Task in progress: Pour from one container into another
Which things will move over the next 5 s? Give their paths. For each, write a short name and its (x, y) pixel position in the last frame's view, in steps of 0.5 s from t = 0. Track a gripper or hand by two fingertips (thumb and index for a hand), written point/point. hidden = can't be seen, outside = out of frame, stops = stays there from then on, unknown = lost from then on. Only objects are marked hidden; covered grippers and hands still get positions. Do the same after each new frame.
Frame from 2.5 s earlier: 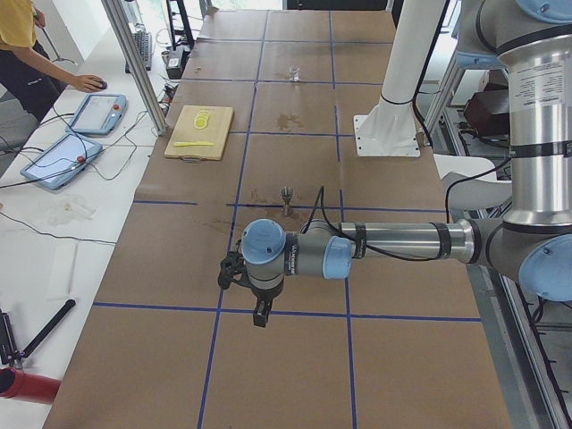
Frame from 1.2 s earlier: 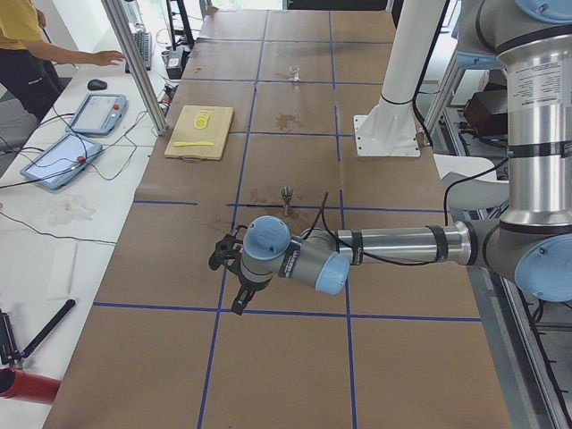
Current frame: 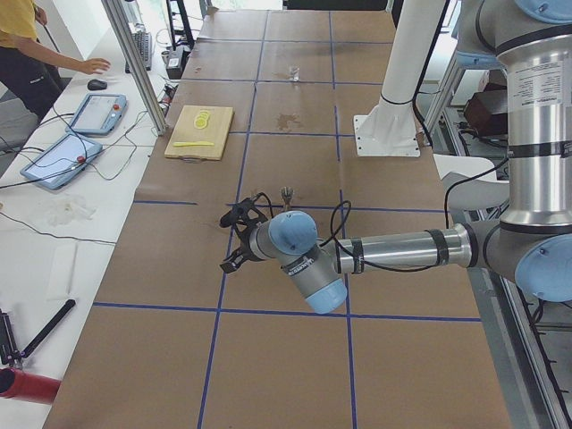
hand on the left: (42, 21)/(45, 25) (42, 20)/(45, 25) (43, 19)/(47, 24) (44, 17)/(49, 22) (50, 19)/(55, 25) (57, 23)/(62, 29) (63, 27)/(68, 32) outside outside outside outside
hand on the right: (101, 60)/(111, 63) (98, 73)/(107, 76) (90, 71)/(98, 75) (77, 56)/(86, 61) outside outside outside outside outside outside outside
robot's left gripper: (227, 263)/(251, 242) (228, 244)/(248, 221) (240, 221)/(256, 199) (250, 205)/(263, 185) (265, 198)/(276, 179) (276, 196)/(285, 178) (277, 204)/(285, 186) (279, 209)/(287, 192) (282, 210)/(288, 196) stops

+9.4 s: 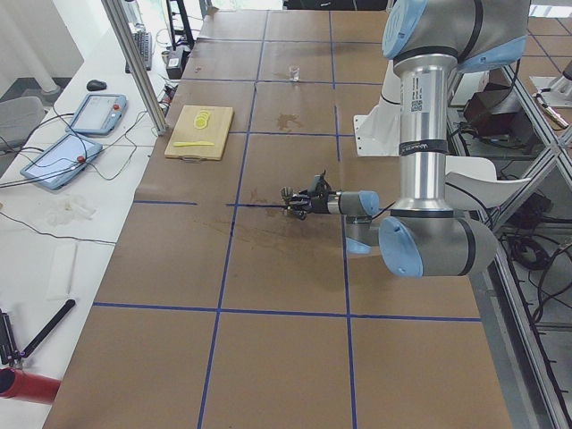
metal jigger: (287, 201) (286, 200) (285, 198) (283, 194) (283, 183) (284, 167) (287, 143) (286, 116) (285, 100) stops
robot's left gripper: (283, 207)/(286, 200) (283, 206)/(285, 201) (283, 203)/(285, 199) (281, 198)/(283, 194) (280, 191)/(283, 187) (279, 172)/(283, 170) (283, 148)/(288, 148) (275, 123)/(280, 123) (275, 109)/(280, 109) (280, 105)/(285, 105) (280, 106)/(285, 106)
robot's right gripper: (282, 12)/(280, 5) (282, 12)/(280, 5) (282, 12)/(280, 5) (282, 12)/(280, 5) (282, 12)/(280, 5) (282, 12)/(280, 5) (281, 11)/(279, 5) (281, 11)/(279, 4) (276, 11)/(276, 5) (266, 28)/(268, 22) (268, 45)/(272, 38)

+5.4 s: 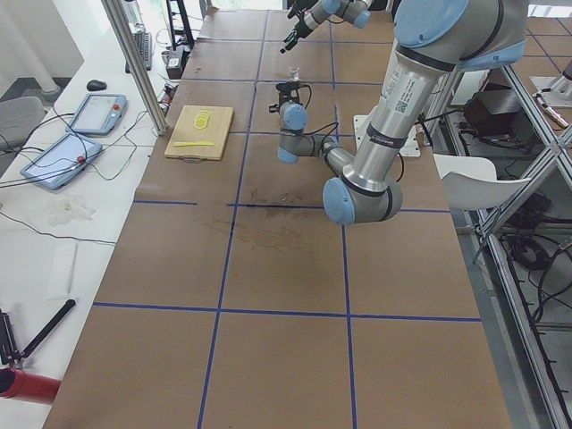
robot's right gripper: (278, 57)/(282, 48) (284, 66)/(287, 55) (286, 70)/(289, 60) (286, 75)/(288, 64) (286, 77)/(289, 66) (287, 80)/(289, 68) (287, 82)/(289, 71) (287, 82)/(289, 73) (288, 82)/(289, 75) (288, 83)/(289, 77) (287, 78)/(288, 72)

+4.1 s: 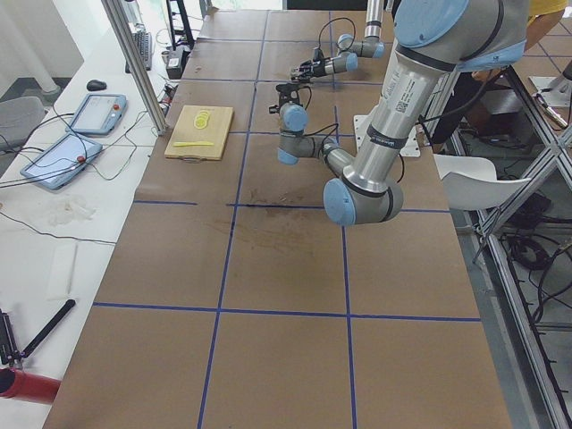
small clear glass cup: (294, 73) (293, 71) (292, 68) (291, 66) (285, 68) (276, 68) (272, 70) (277, 73) (282, 77) stops
robot's right gripper: (288, 82)/(289, 76) (288, 82)/(289, 76) (287, 77)/(287, 71) (283, 75)/(284, 67) (279, 78)/(279, 70) (269, 77)/(268, 68) (260, 78)/(260, 68) (267, 83)/(265, 73) (274, 88)/(272, 78) stops

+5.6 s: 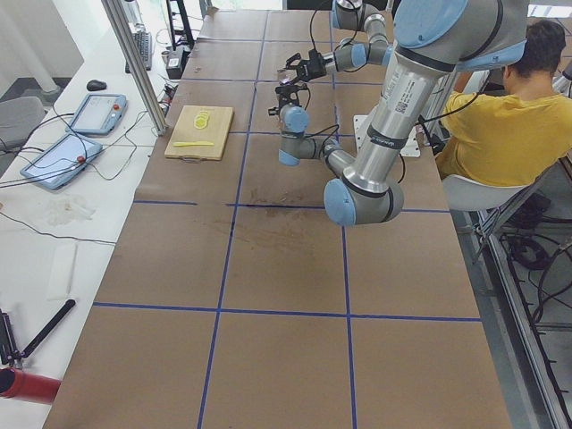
small clear glass cup: (284, 77) (282, 76) (280, 74) (278, 72) (277, 72) (277, 72) (276, 71) (275, 71) stops
robot's right gripper: (276, 88)/(274, 76) (275, 87)/(272, 75) (272, 85)/(270, 73) (271, 83)/(268, 71) (271, 83)/(268, 71) (270, 82)/(267, 71) (270, 81)/(267, 69) (269, 80)/(266, 68) (270, 82)/(267, 70) (269, 84)/(266, 72) (267, 77)/(265, 66)

